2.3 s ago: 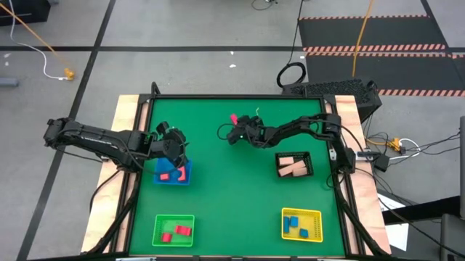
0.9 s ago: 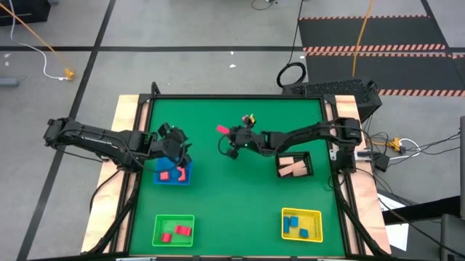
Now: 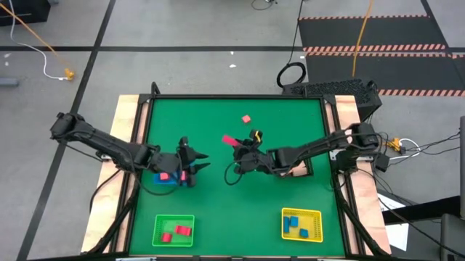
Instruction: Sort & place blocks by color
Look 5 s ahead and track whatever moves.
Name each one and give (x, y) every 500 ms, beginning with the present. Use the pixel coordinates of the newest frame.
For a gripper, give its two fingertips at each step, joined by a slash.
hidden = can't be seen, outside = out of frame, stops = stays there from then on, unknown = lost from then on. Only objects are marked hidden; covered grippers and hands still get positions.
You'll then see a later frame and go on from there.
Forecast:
long red block: (232, 141) (232, 151) (230, 152) (224, 154) (219, 156) (223, 155) (232, 144) (232, 161) (232, 178) (230, 187) (225, 183)
robot's left gripper: (208, 157)/(210, 163) (211, 157)/(213, 163) (212, 156)/(213, 162) (212, 150)/(214, 155) (213, 152)/(215, 157) (214, 156)/(215, 159) (212, 158)/(213, 165) (205, 174)/(202, 184) (200, 173)/(196, 183) (213, 179)/(208, 188) (217, 177)/(212, 186)
robot's right gripper: (234, 144)/(235, 140) (234, 152)/(236, 148) (232, 154)/(233, 150) (227, 152)/(227, 149) (220, 158)/(220, 154) (218, 162)/(218, 159) (230, 149)/(231, 146) (222, 160)/(223, 157) (236, 191)/(236, 187) (237, 193)/(237, 188) (233, 187)/(233, 183)

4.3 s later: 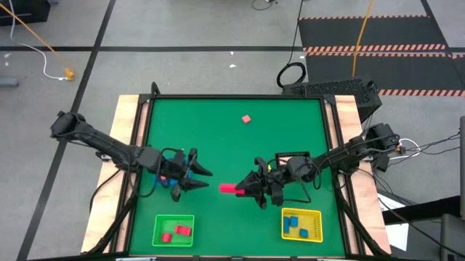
long red block: (232, 188) (227, 185) (221, 180) (217, 176) (218, 175) (218, 174) (212, 178) (189, 197) (183, 207) (177, 217) (173, 223)
robot's left gripper: (212, 177)/(208, 186) (217, 179)/(211, 188) (217, 178)/(212, 187) (218, 179)/(215, 185) (218, 178)/(216, 181) (218, 178)/(217, 180) (215, 179)/(215, 181) (181, 204)/(181, 206) (159, 225)/(159, 227) (161, 224)/(162, 229) (174, 221)/(171, 229)
robot's right gripper: (237, 193)/(237, 189) (236, 188)/(236, 184) (222, 181)/(222, 176) (221, 179)/(221, 174) (220, 179)/(220, 175) (220, 173)/(220, 164) (236, 161)/(238, 150) (240, 147)/(244, 138) (248, 131)/(254, 125) (248, 128)/(254, 123) (250, 121)/(256, 117)

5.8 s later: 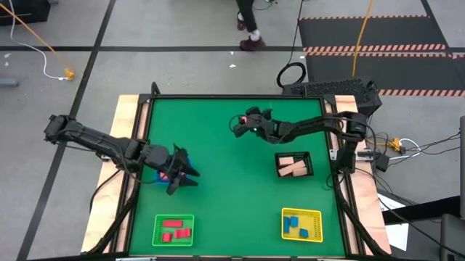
small pink block: (246, 119) (246, 119) (246, 119) (246, 119) hidden hidden (228, 143) (223, 159) (221, 161) (221, 162) (219, 165)
robot's left gripper: (200, 177)/(198, 185) (199, 172)/(197, 180) (199, 171)/(197, 180) (200, 171)/(197, 180) (200, 171)/(198, 180) (200, 169)/(199, 178) (206, 165)/(206, 174) (216, 167)/(217, 175) (218, 161)/(219, 169) (217, 160)/(218, 167) (219, 156)/(221, 164)
robot's right gripper: (239, 115)/(245, 112) (240, 118)/(249, 114) (241, 119)/(250, 114) (240, 122)/(249, 117) (242, 124)/(246, 122) (239, 124)/(243, 121) (223, 147)/(224, 141) (216, 162)/(217, 156) (216, 168)/(216, 161) (216, 165)/(216, 159) (213, 169)/(213, 163)

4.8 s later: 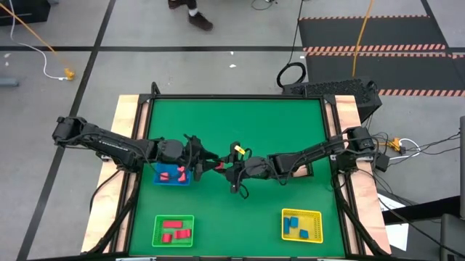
small pink block: (219, 165) (219, 164) (216, 163) (200, 161) (184, 164) (166, 173) (171, 173) (176, 174) stops
robot's left gripper: (218, 157)/(220, 164) (219, 157)/(221, 163) (220, 159)/(220, 161) (215, 155)/(215, 157) (179, 162)/(180, 164) (167, 170)/(168, 172) (170, 170)/(171, 173) (171, 167)/(173, 174) (168, 149)/(171, 156) (173, 138)/(173, 146) (183, 148)/(184, 157)
robot's right gripper: (214, 169)/(214, 163) (213, 168)/(213, 162) (213, 168)/(214, 159) (235, 166)/(237, 154) (254, 169)/(257, 158) (258, 180)/(260, 169) (259, 183)/(260, 172) (260, 182)/(261, 170) (272, 176)/(272, 164) (278, 174)/(278, 163) (279, 174)/(279, 163)

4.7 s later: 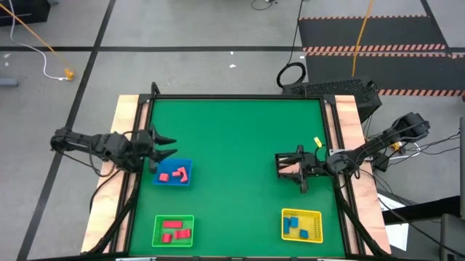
robot's left gripper: (178, 142)/(178, 150) (185, 152)/(185, 160) stops

